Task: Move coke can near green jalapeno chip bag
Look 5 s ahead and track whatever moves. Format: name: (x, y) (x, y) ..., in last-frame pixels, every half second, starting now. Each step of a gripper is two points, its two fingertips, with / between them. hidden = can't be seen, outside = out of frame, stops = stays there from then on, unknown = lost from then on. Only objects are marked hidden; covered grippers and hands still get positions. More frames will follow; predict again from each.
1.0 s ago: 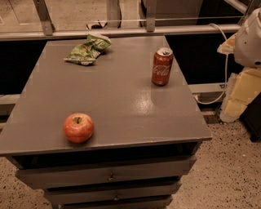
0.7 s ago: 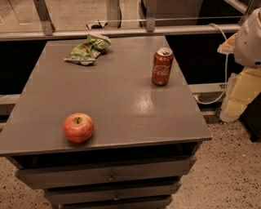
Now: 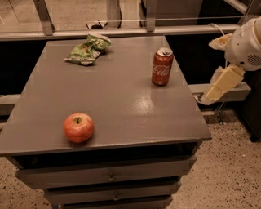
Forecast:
red coke can: (162, 67) (162, 67) (162, 67) (161, 66) (158, 66) (161, 60) (161, 60) (142, 54) (122, 47) (108, 44) (104, 45)
robot gripper with yellow fingers: (204, 101)/(210, 44) (183, 88)/(195, 44) (161, 84)/(175, 51) (152, 80)/(163, 54) (146, 70)/(154, 56) (149, 65)/(157, 51) (150, 64)/(156, 51) (132, 57)/(139, 45) (112, 50)/(119, 39) (97, 47)/(105, 36) (94, 48)/(102, 37)

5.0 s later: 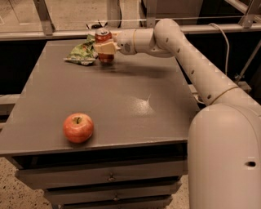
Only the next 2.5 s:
robot gripper with yellow fingers: (94, 48)/(102, 37) (94, 49)/(101, 38) (91, 51)/(100, 39) (95, 57)/(105, 37) (112, 58)/(126, 34) (128, 56)/(145, 33)

